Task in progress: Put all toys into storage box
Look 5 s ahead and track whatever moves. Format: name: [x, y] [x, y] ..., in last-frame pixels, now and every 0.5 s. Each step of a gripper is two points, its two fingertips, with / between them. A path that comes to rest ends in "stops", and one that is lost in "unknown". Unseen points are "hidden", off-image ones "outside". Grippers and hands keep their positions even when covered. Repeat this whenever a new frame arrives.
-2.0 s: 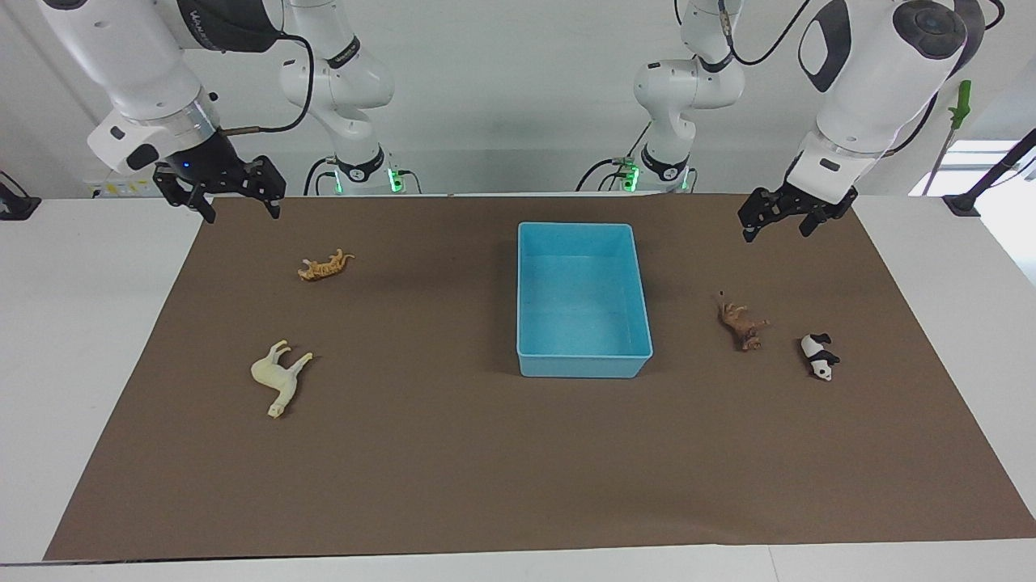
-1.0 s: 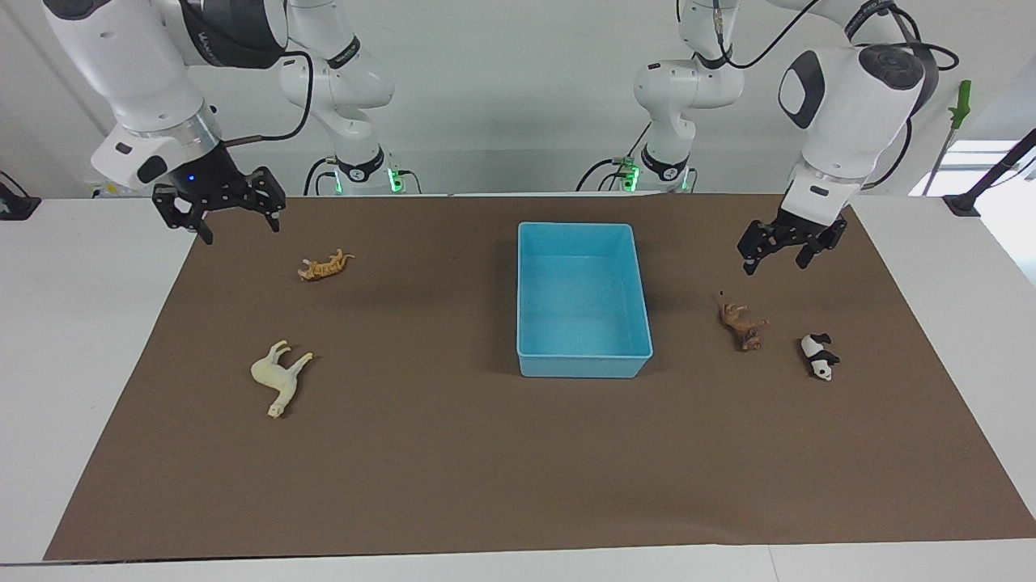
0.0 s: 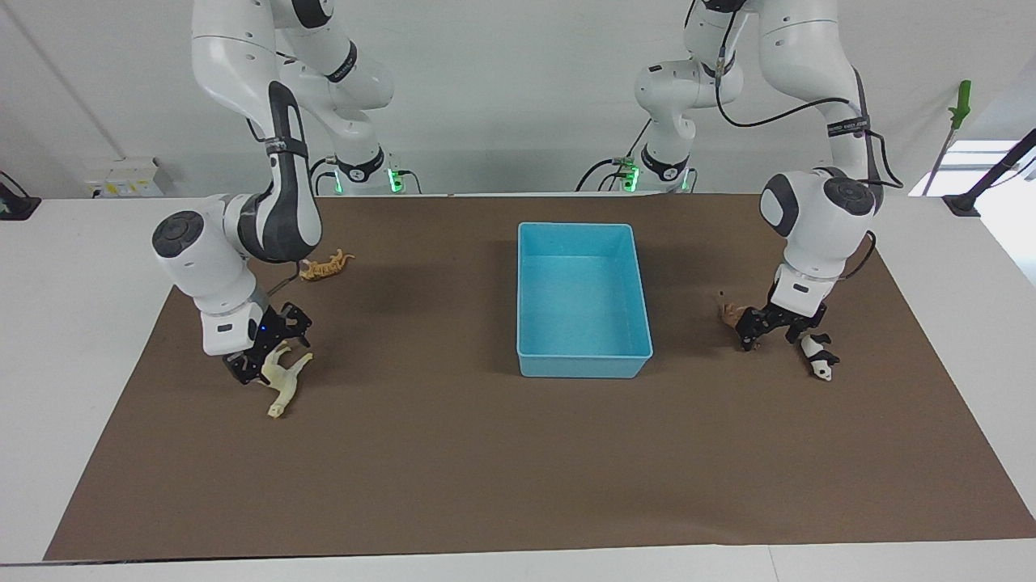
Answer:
cream toy llama: [278, 377] [278, 377] [277, 377] [278, 373] [280, 365] [316, 346] [393, 318] [459, 294] [548, 272] [587, 290] [599, 282]
brown toy lion: [740, 325] [740, 325] [740, 325] [739, 324] [743, 320] [712, 320] [635, 326] [593, 328] [590, 327] [591, 331] [592, 336]
robot's left gripper: [750, 349]/[790, 341] [741, 348]/[782, 343] [736, 350]/[776, 345] [740, 351]/[763, 348] [748, 353]/[765, 351] [714, 326]/[732, 322] [621, 326]/[638, 318] [649, 314]/[686, 296] [785, 326]/[826, 315] [815, 338]/[859, 331] [803, 342]/[845, 337]
robot's right gripper: [267, 381]/[304, 347] [260, 380]/[296, 347] [262, 383]/[298, 351] [260, 382]/[288, 359] [261, 376]/[278, 362] [330, 326]/[353, 317] [417, 299]/[440, 295] [440, 292]/[462, 291] [556, 245]/[577, 245] [544, 236]/[590, 239] [418, 264]/[469, 256]

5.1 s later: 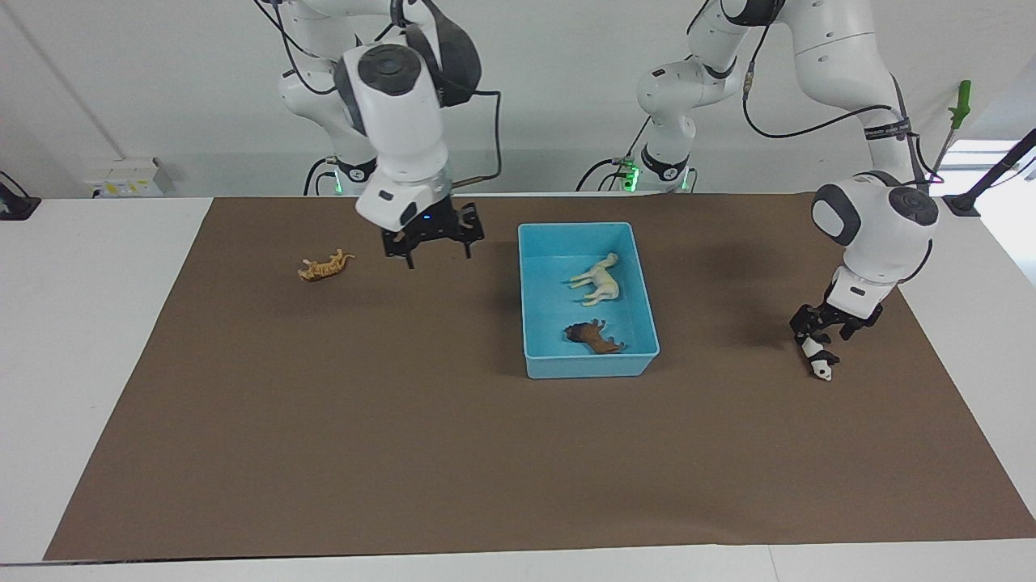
orange toy tiger: [324, 267] [324, 267] [324, 267] [324, 267] [324, 267] [324, 267] [324, 267] [324, 267] [331, 274] [344, 288] [406, 285]
toy panda: [819, 356] [819, 356] [819, 356] [820, 358] [785, 341] [690, 299] [621, 311] [610, 314] stops
robot's left gripper: [801, 343]/[843, 338] [796, 345]/[838, 341] [802, 349]/[825, 346] [803, 350]/[826, 347] [757, 326]/[780, 320] [627, 287]/[649, 278] [599, 289]/[636, 272] [677, 272]/[721, 258] [733, 250]/[781, 240] [746, 241]/[795, 235] [746, 233]/[796, 227]
robot's right gripper: [393, 269]/[445, 259] [297, 259]/[347, 263] [283, 254]/[327, 269] [299, 243]/[328, 273] [314, 246]/[330, 279] [311, 251]/[322, 283] [317, 253]/[327, 284] [324, 264]/[330, 281] [318, 273]/[324, 283] [347, 285]/[359, 292] [444, 275]/[461, 275]

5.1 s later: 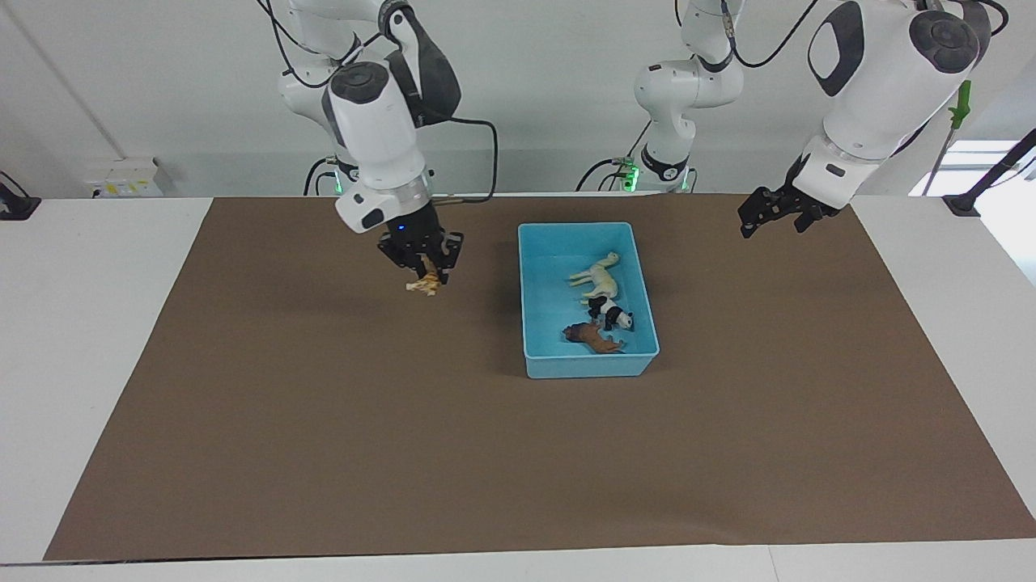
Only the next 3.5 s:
orange toy tiger: [426, 283] [521, 281] [535, 314] [538, 329] [549, 335] stops
robot's right gripper: [471, 268]/[489, 266] [529, 291]/[547, 288] [561, 291]/[587, 287] [502, 298]/[553, 292] [348, 272]/[407, 269] [207, 234]/[268, 236] [213, 240]/[272, 241] [220, 238]/[278, 238]

